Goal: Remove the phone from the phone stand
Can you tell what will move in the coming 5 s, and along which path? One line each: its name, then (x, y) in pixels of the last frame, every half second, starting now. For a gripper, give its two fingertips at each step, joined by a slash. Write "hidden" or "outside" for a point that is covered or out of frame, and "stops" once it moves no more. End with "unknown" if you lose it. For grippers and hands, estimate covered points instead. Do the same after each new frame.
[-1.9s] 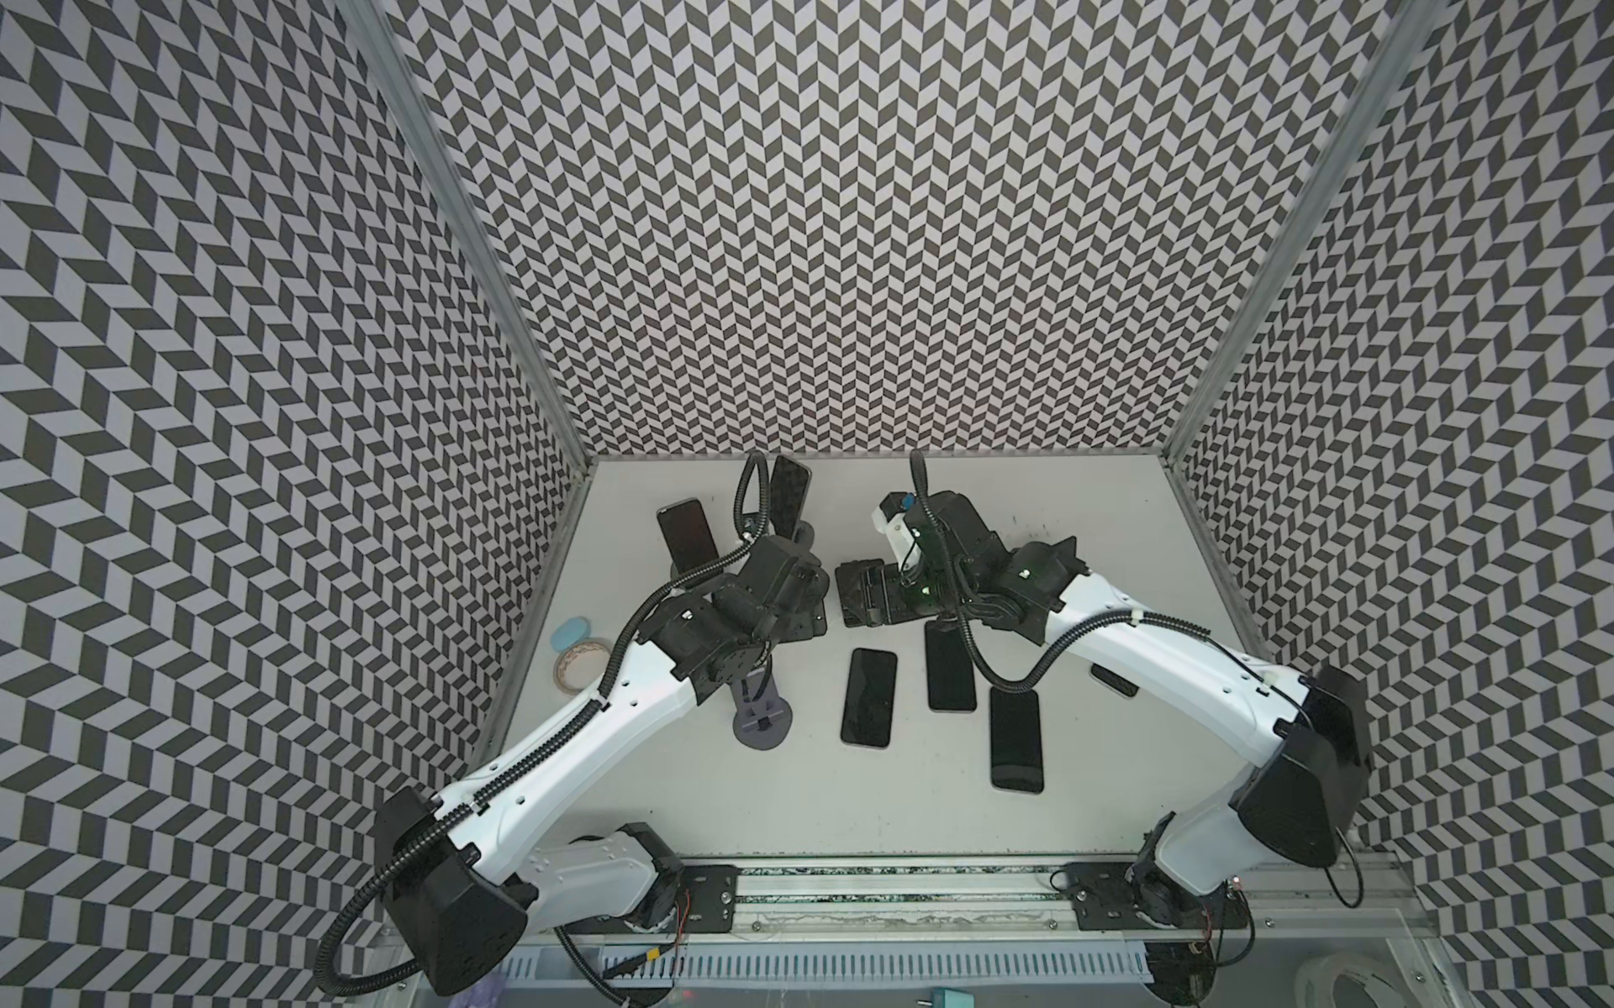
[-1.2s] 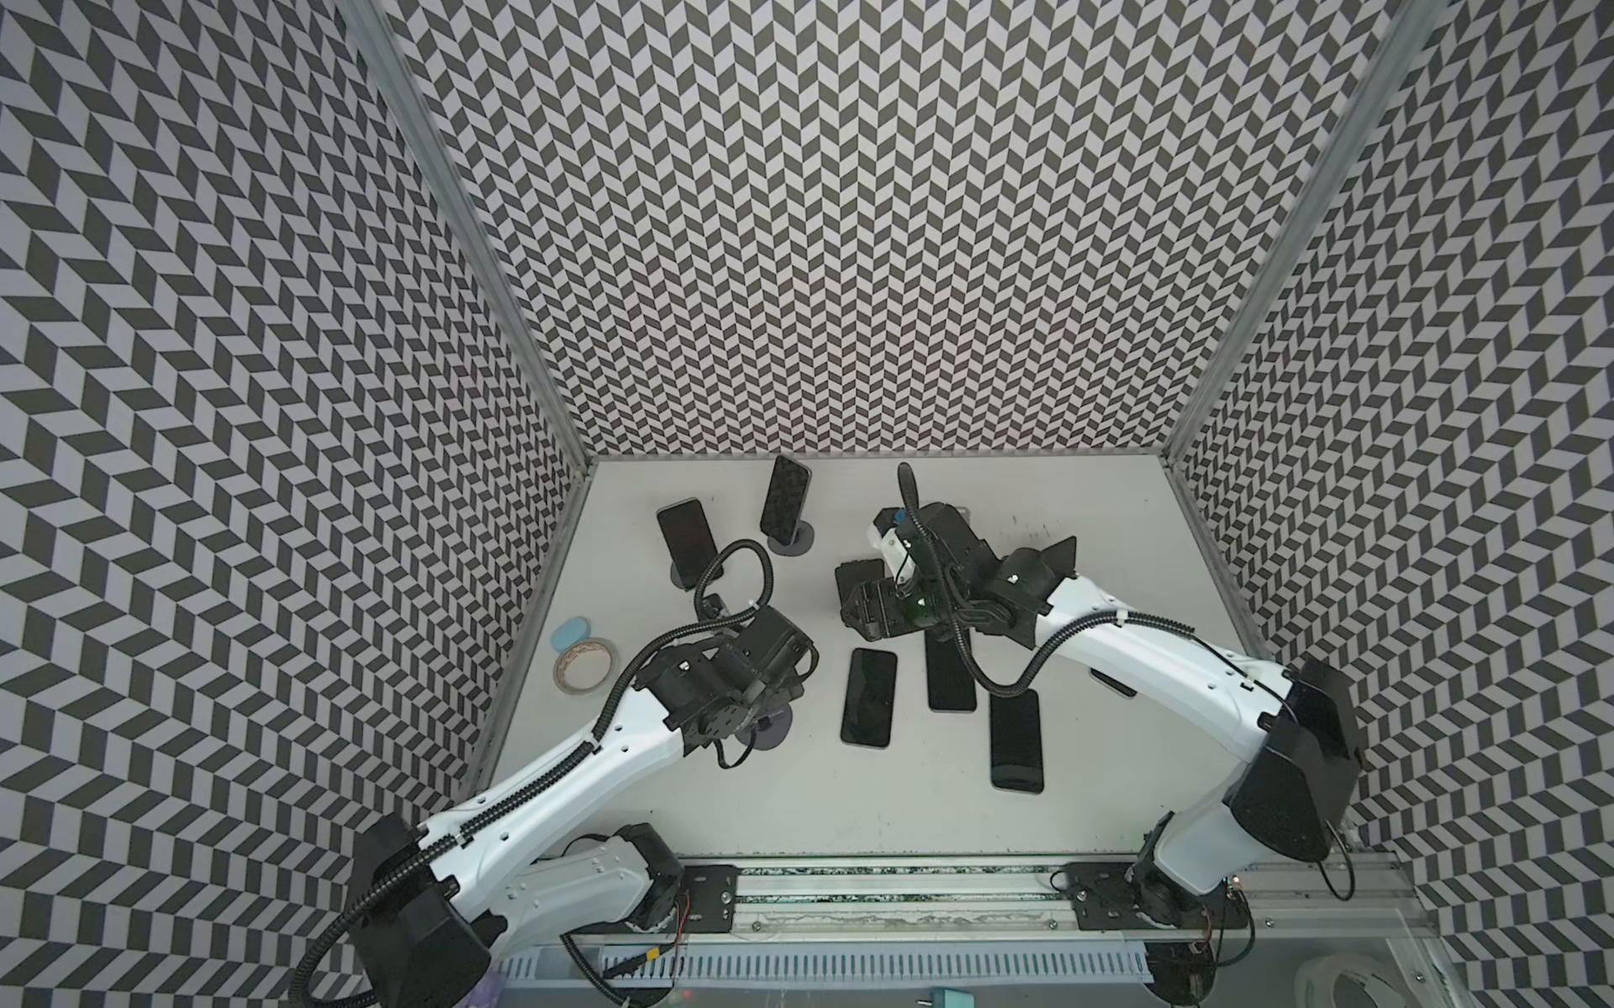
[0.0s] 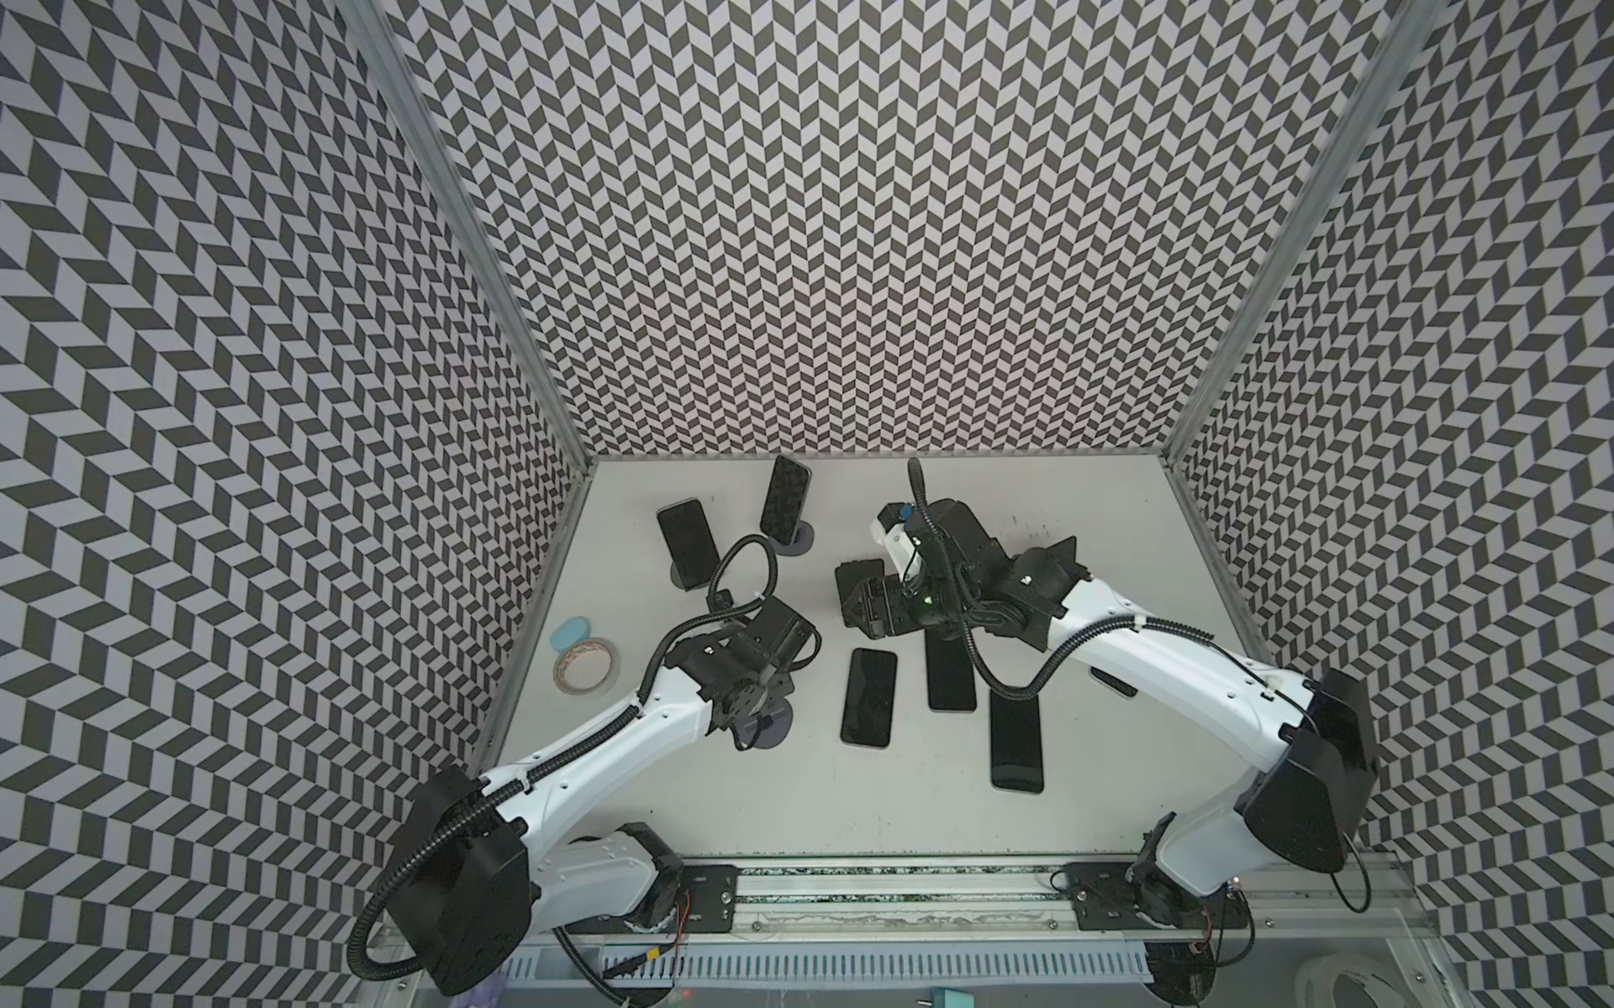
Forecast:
gray round-base phone stand: (762, 706) (722, 680) (657, 633) (620, 600) (623, 595) (620, 600) (620, 600) (620, 600) hidden hidden (620, 600)
left gripper: (751, 698)/(774, 696) (712, 671)/(734, 668) (647, 623)/(670, 616) (608, 592)/(628, 582) (605, 587)/(630, 575) (590, 567)/(633, 547) (607, 529)/(647, 509) (641, 487)/(681, 469) (667, 466)/(707, 448) (690, 457)/(731, 440) (689, 458)/(732, 445)
right gripper: (847, 625)/(842, 587) (847, 625)/(842, 587) (847, 625)/(842, 587) (850, 630)/(845, 592) (850, 630)/(845, 592) (847, 625)/(842, 587) (831, 577)/(820, 543) (827, 528)/(813, 497) (824, 505)/(813, 475) (813, 493)/(805, 465) (799, 498)/(794, 466)

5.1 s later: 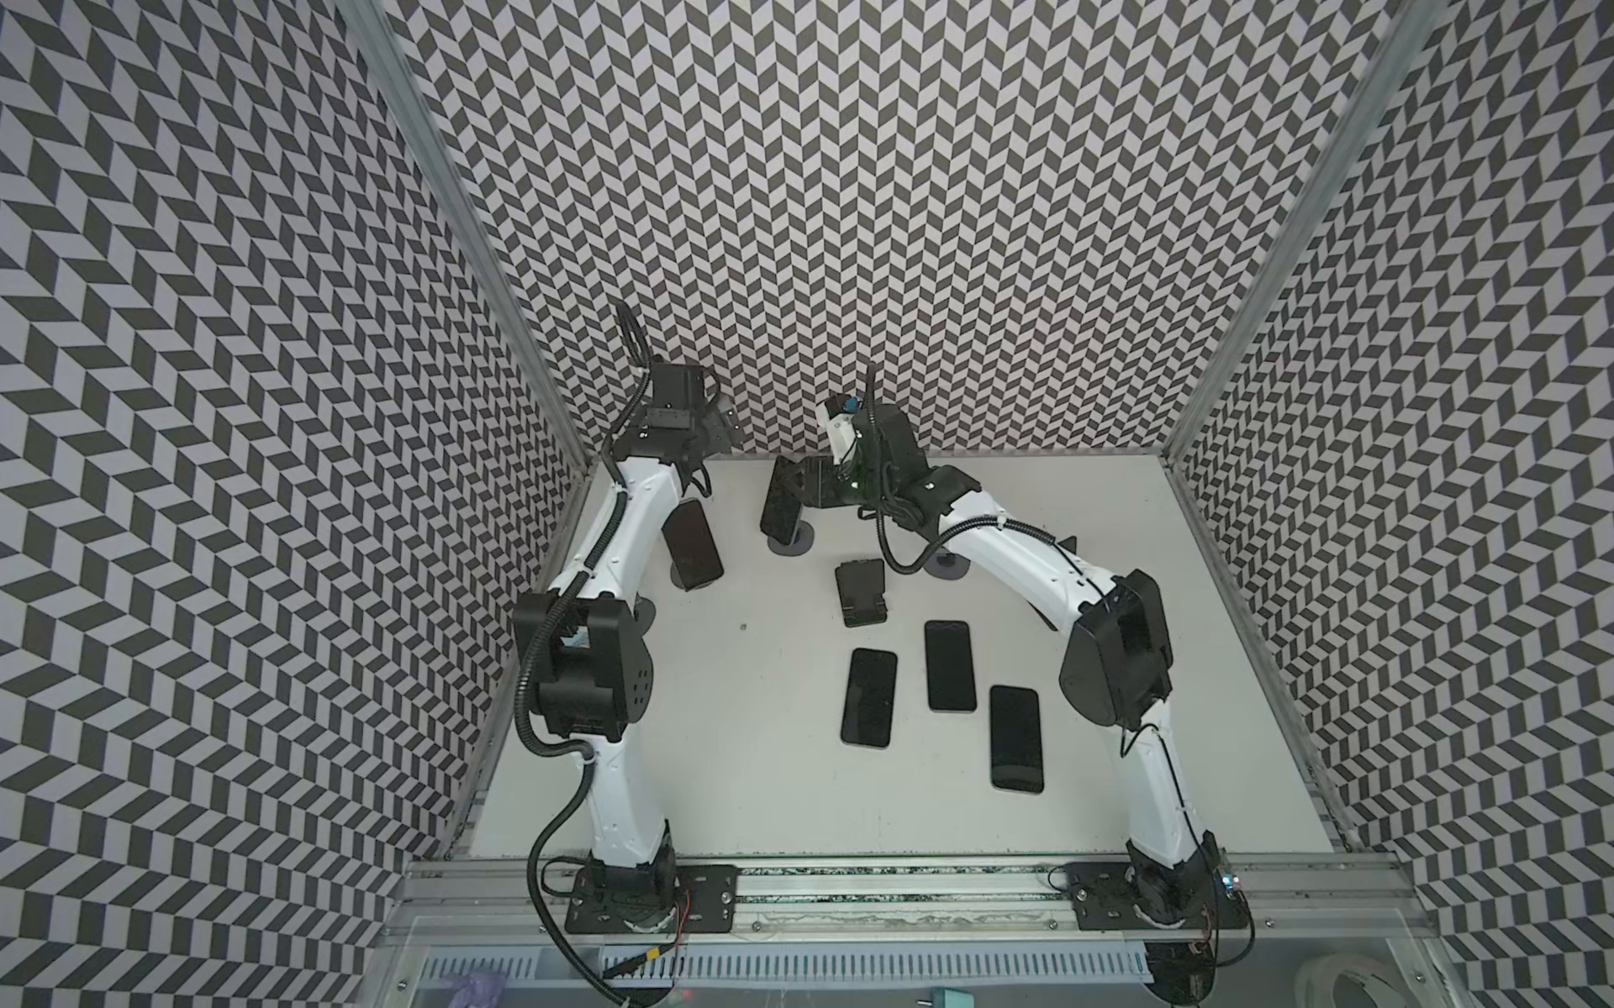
left gripper: (689, 459)/(731, 446) (687, 490)/(733, 475) (685, 511)/(731, 495) (683, 518)/(731, 503) (682, 523)/(731, 508) (681, 529)/(731, 514) (679, 532)/(730, 517) stops
right gripper: (797, 499)/(792, 466) (792, 514)/(787, 479) (787, 523)/(782, 487) (774, 529)/(769, 496) (766, 533)/(760, 505) stops

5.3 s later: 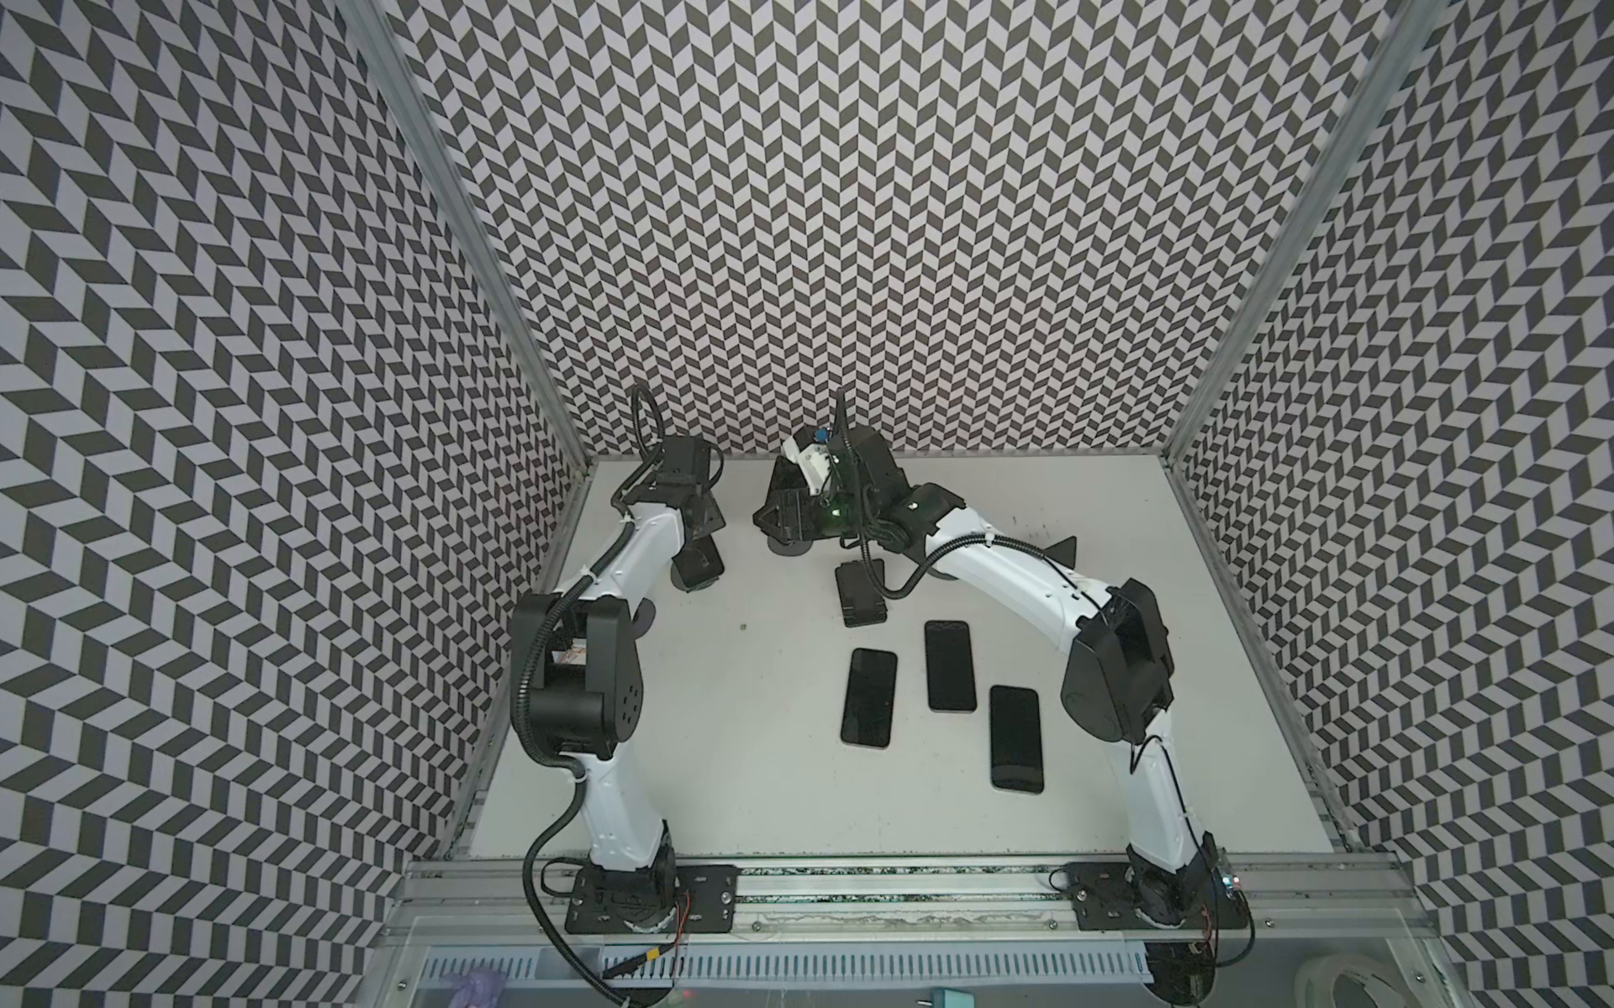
black smartphone: (691, 539) (689, 529) (701, 542) (719, 599) (751, 653) (765, 693) (761, 723) (763, 738) stops
left gripper: (671, 537)/(721, 522) (668, 527)/(719, 512) (681, 539)/(731, 524) (697, 597)/(748, 582) (730, 648)/(781, 635) (743, 684)/(795, 671) (738, 711)/(791, 700) (738, 726)/(791, 716) stops
right gripper: (762, 534)/(754, 512) (759, 534)/(749, 512) (764, 544)/(754, 519) (789, 568)/(777, 546) (820, 600)/(809, 576) (841, 615)/(833, 588) (845, 615)/(839, 584) (851, 615)/(844, 578) (882, 619)/(873, 578) stops

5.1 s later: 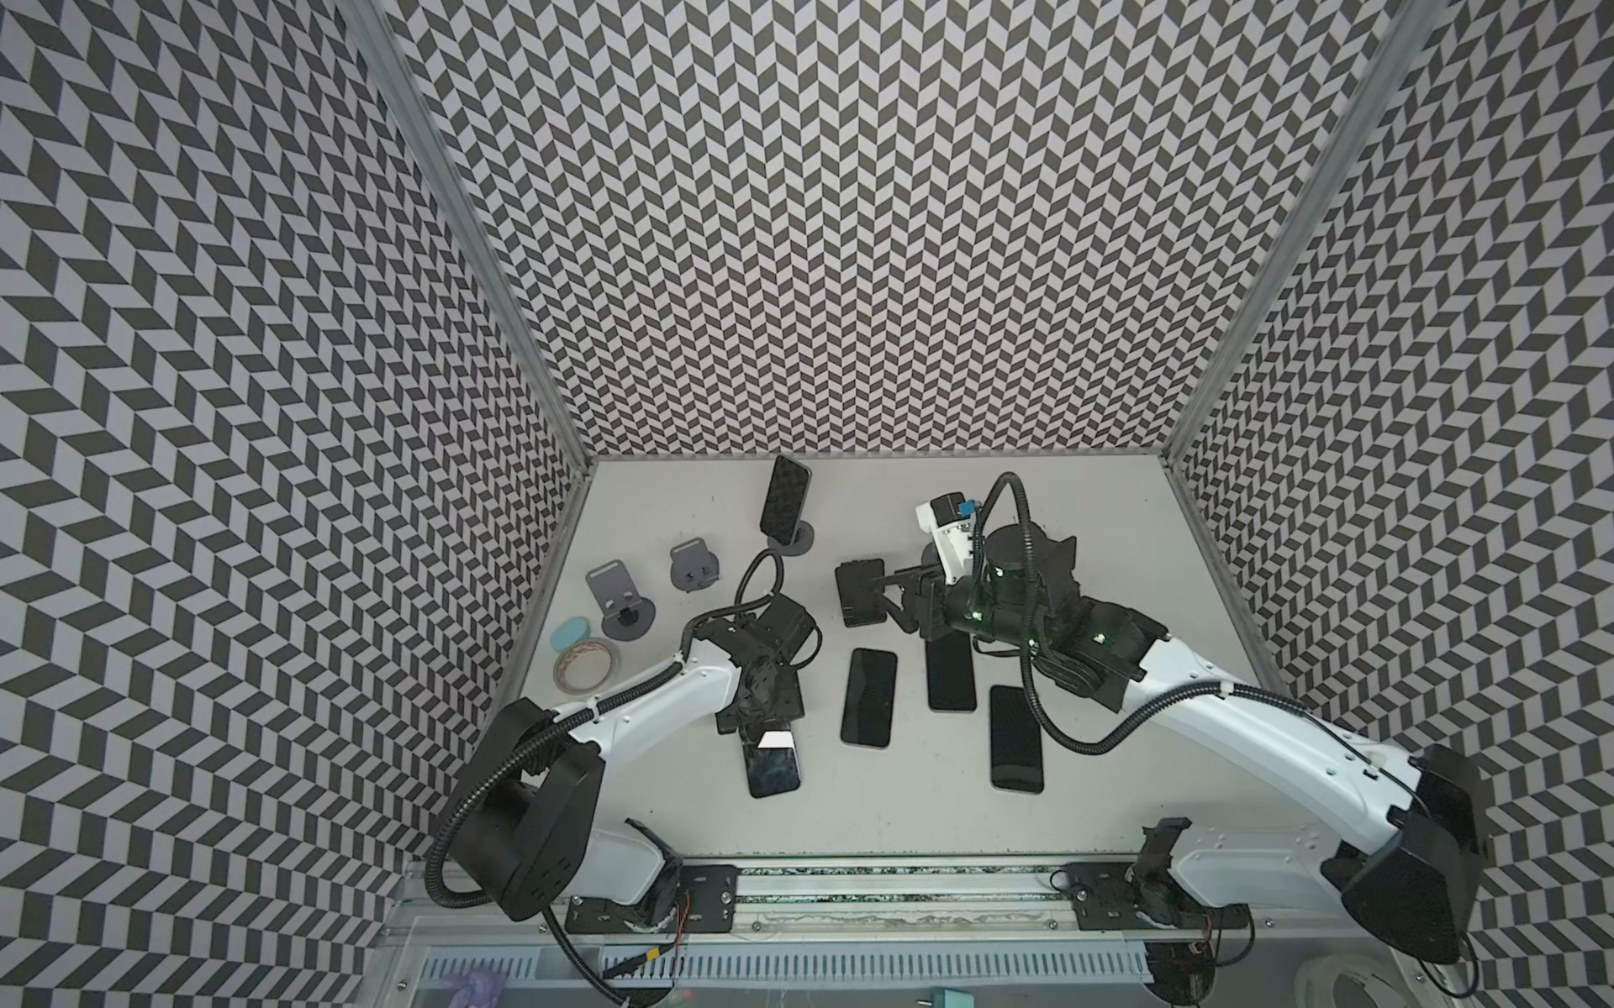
left gripper: (739, 731)/(797, 723) (730, 732)/(793, 723) (723, 733)/(790, 723) (722, 733)/(795, 723) (721, 733)/(799, 723) (720, 734)/(801, 723) (719, 736)/(802, 723) (726, 708)/(803, 695) (735, 674)/(804, 659) (723, 616)/(778, 601) (706, 548)/(746, 531)
right gripper: (890, 620)/(883, 577) (889, 620)/(880, 581) (888, 620)/(878, 585) (889, 620)/(879, 585) (890, 620)/(880, 585) (891, 621)/(881, 586) (892, 622)/(882, 587) (891, 614)/(879, 577) (889, 604)/(874, 564) (872, 581)/(848, 546) (829, 549)/(815, 517)

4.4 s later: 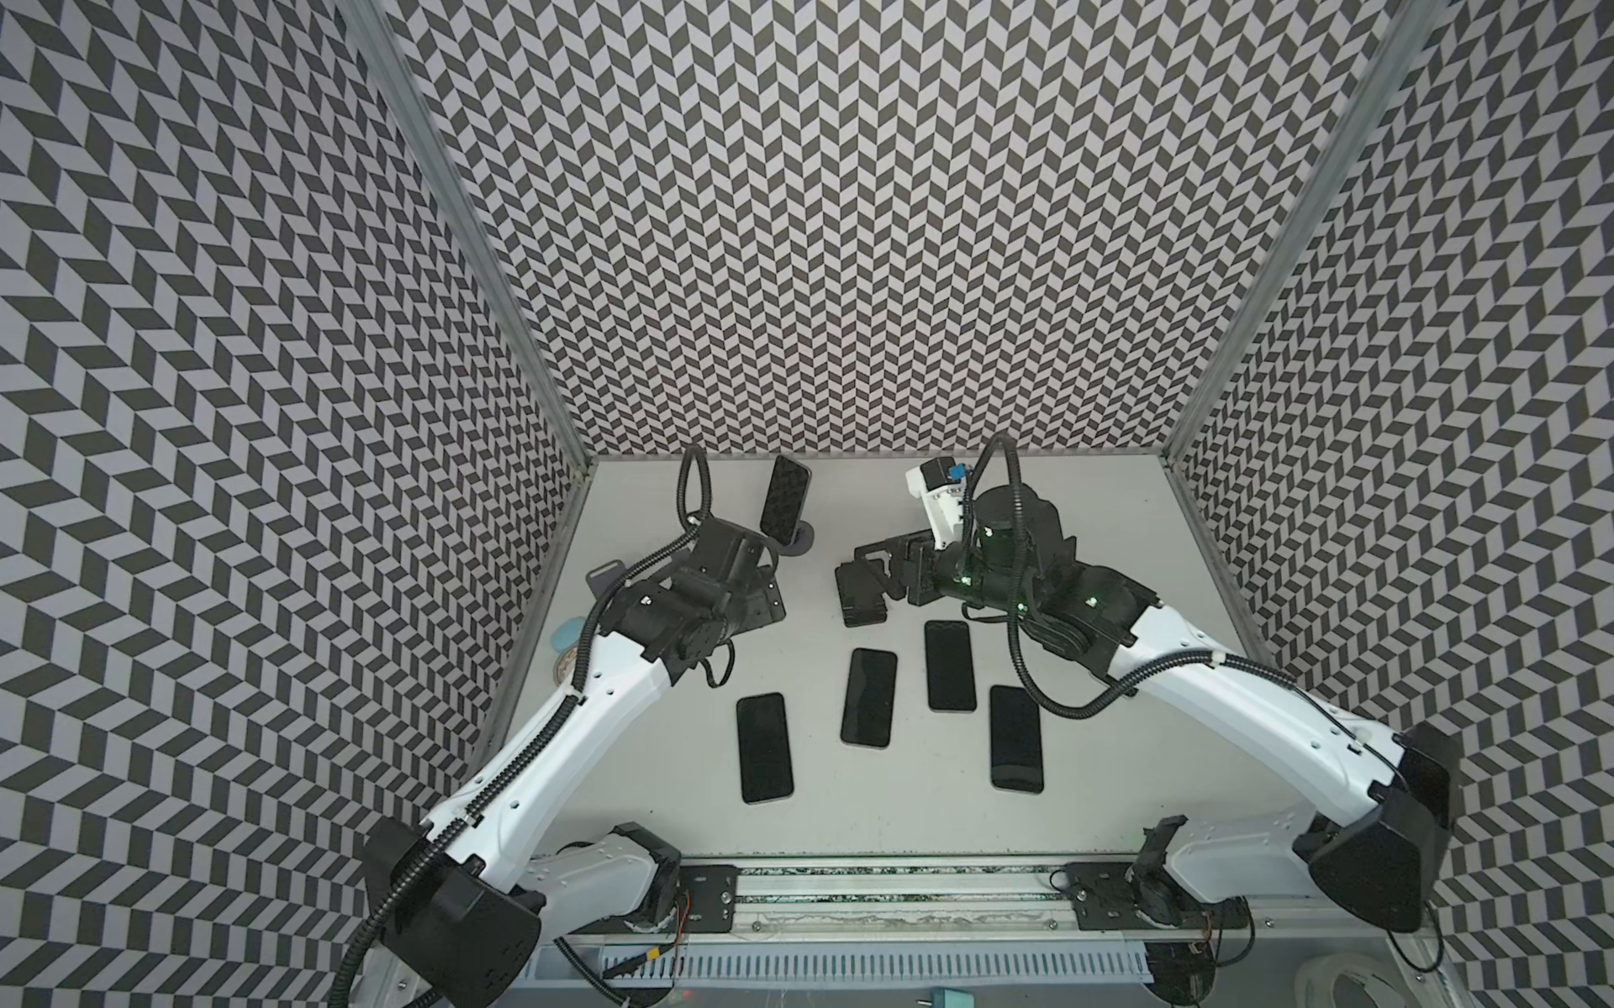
left gripper: (726, 630)/(784, 615) (710, 562)/(752, 545) (701, 512)/(728, 493) (712, 516)/(737, 495) (717, 535)/(739, 513) (723, 537)/(743, 517) (732, 537)/(749, 521) (741, 537)/(757, 524) stops
right gripper: (880, 587)/(855, 552) (838, 555)/(822, 523) (794, 531)/(788, 500) (765, 527)/(763, 494) (769, 519)/(767, 486) stops

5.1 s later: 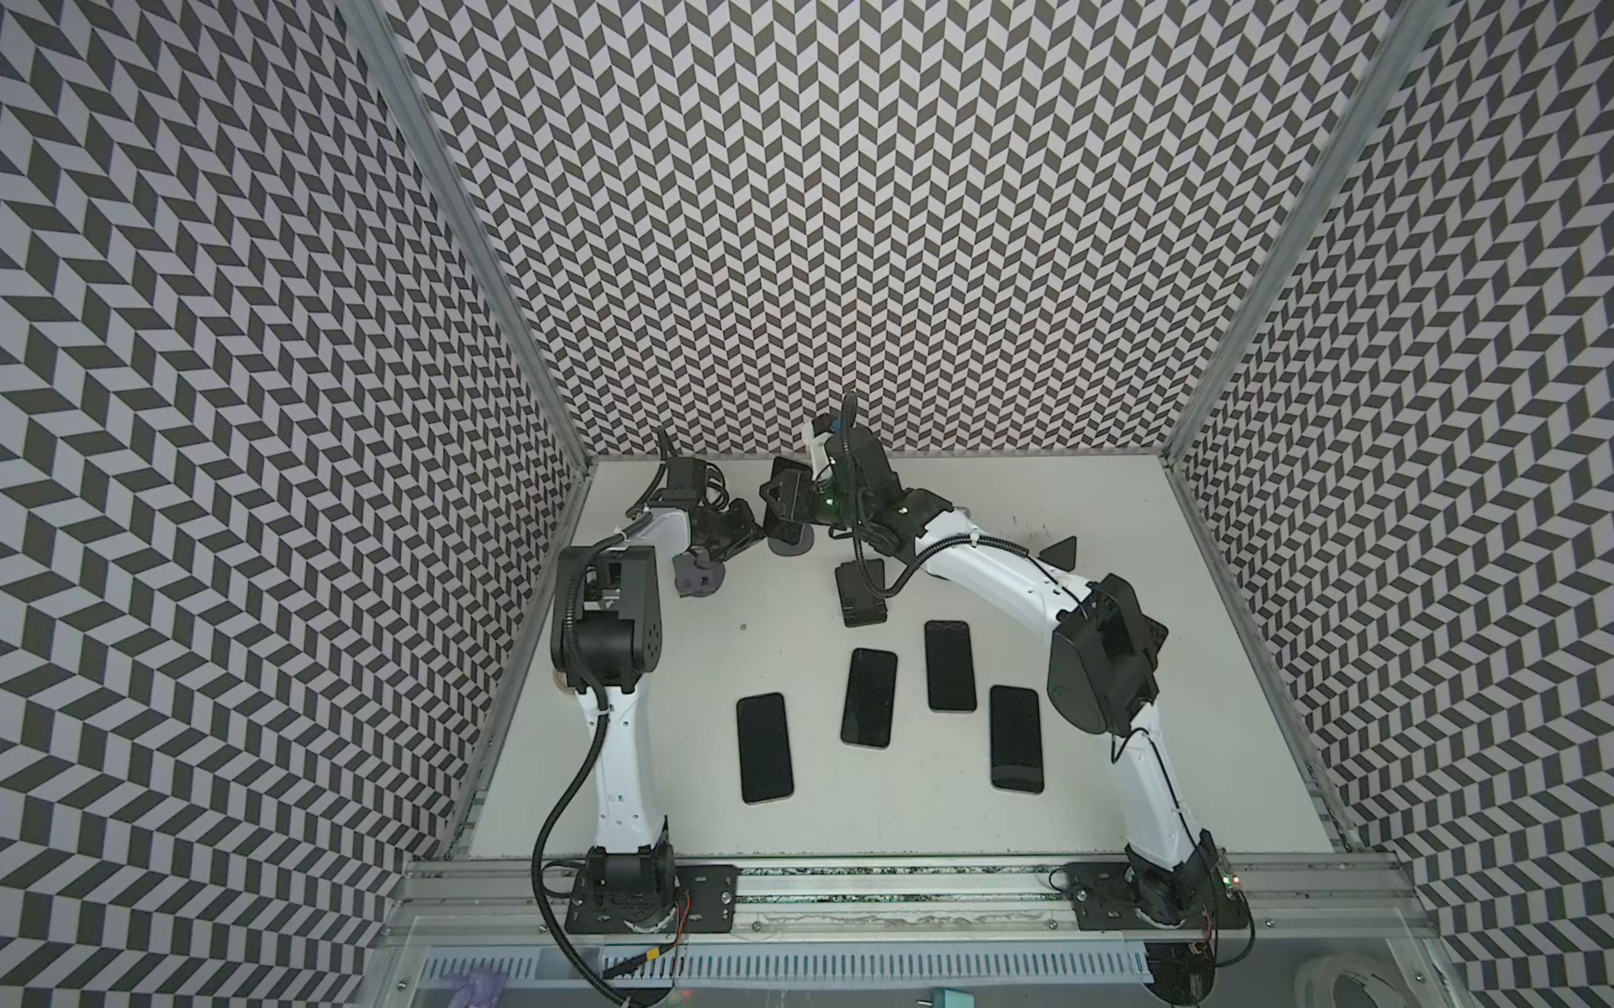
left gripper: (754, 539)/(767, 532) (759, 542)/(772, 534) (754, 537)/(766, 528) (726, 516)/(739, 503) (693, 484)/(708, 466) (718, 462)/(728, 437) (770, 446)/(770, 404) (779, 446)/(779, 399) (780, 456)/(780, 410) (783, 467)/(790, 422) (785, 484)/(812, 451)
right gripper: (767, 512)/(764, 481) (767, 514)/(764, 486) (770, 514)/(767, 485) (781, 505)/(777, 474) (801, 486)/(795, 455) (837, 465)/(827, 437) (861, 461)/(851, 433) stops

